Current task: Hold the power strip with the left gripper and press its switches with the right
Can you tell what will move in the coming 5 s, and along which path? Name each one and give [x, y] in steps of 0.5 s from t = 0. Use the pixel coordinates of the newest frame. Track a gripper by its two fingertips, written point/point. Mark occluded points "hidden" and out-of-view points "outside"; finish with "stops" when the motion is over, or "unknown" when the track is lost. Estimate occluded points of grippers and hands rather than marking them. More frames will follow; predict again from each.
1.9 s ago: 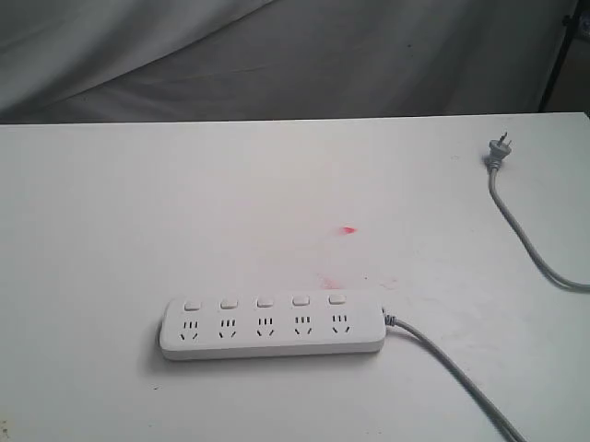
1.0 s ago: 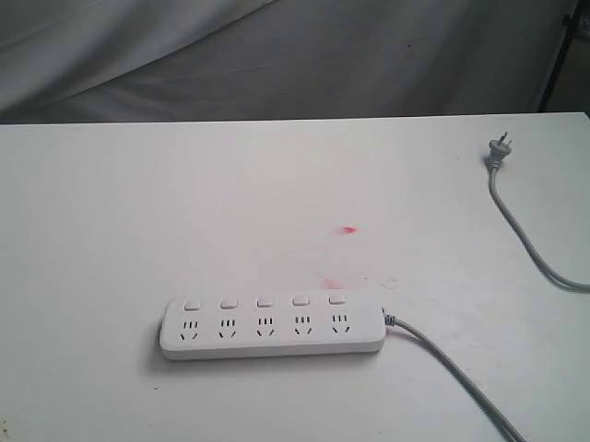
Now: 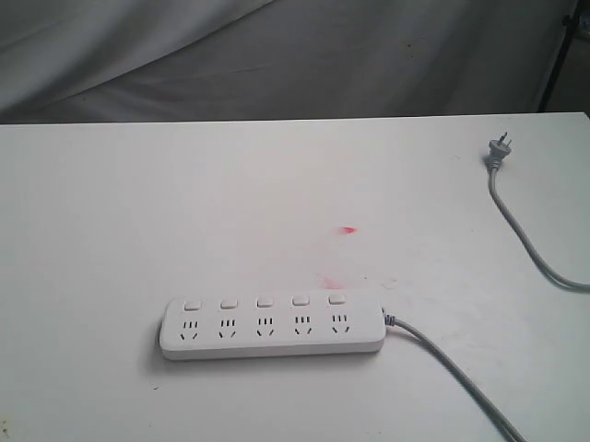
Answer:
robot's left gripper: outside outside outside outside outside outside outside outside [18, 179]/[19, 179] [45, 235]/[45, 236] [53, 219]/[53, 219]

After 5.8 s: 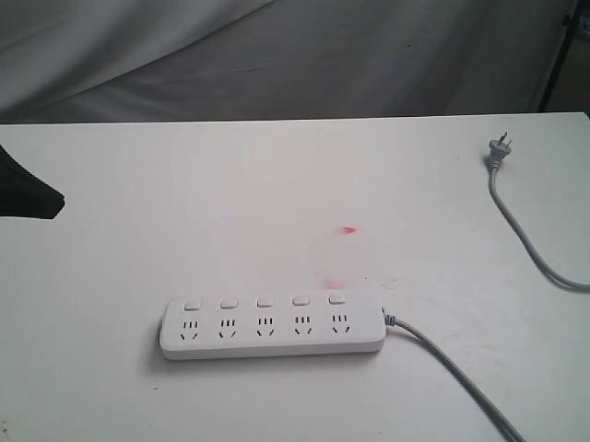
robot's left gripper: [65, 210]/[65, 211] [65, 196]/[62, 231] [65, 185]/[44, 264] [66, 189]/[44, 268] [110, 244]/[76, 320] [163, 288]/[137, 353] [168, 290]/[155, 349] [179, 292]/[167, 350] [189, 296]/[177, 354] [194, 300]/[182, 357] [194, 306]/[183, 357]

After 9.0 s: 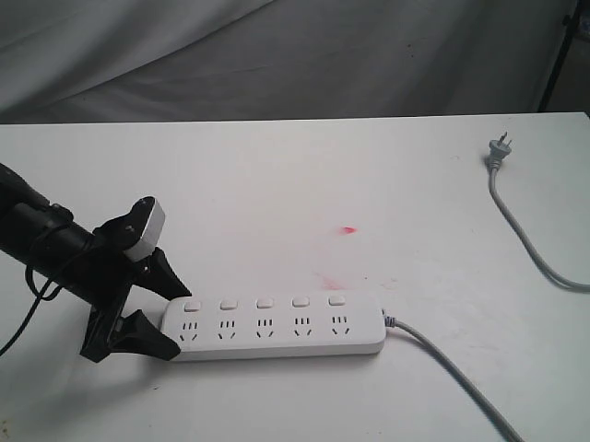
robot's right gripper: outside outside outside outside outside outside outside outside [382, 59]/[460, 15] [330, 108]/[383, 61] [273, 153]/[304, 91]

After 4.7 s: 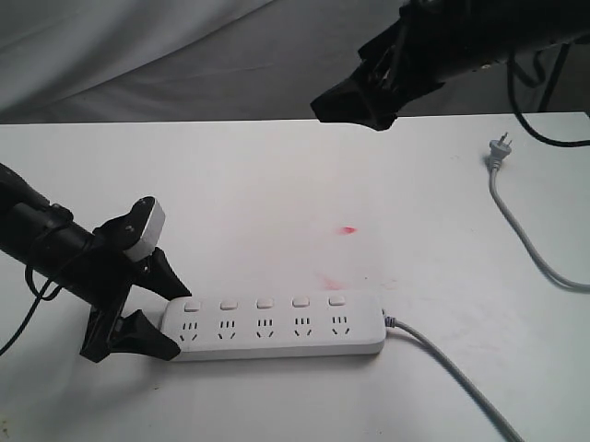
robot's right gripper: [312, 113]/[355, 63] [268, 176]/[295, 116] [217, 214]/[234, 154] [175, 269]/[182, 203] [173, 288]/[181, 222] [173, 290]/[182, 224] [175, 303]/[184, 237] [173, 306]/[182, 240] [178, 301]/[189, 236] [183, 305]/[192, 239] [182, 306]/[193, 240]

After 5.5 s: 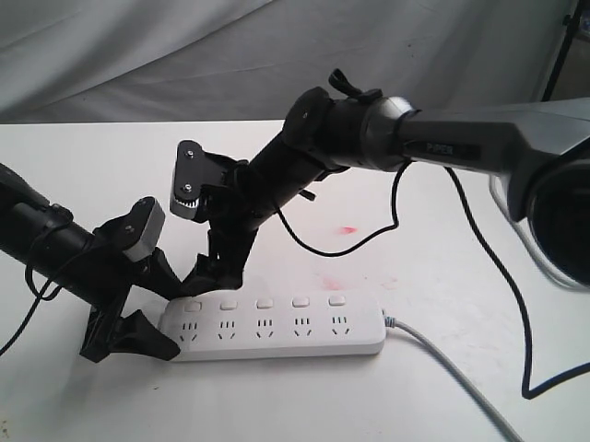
robot's right gripper: [178, 292]/[185, 224] [181, 287]/[187, 217] [211, 278]/[217, 213] [213, 273]/[219, 209] [223, 298]/[228, 233] [217, 294]/[225, 230] [212, 299]/[219, 232] [215, 303]/[226, 238] [226, 306]/[233, 240] [228, 307]/[235, 241] [214, 279]/[222, 209]

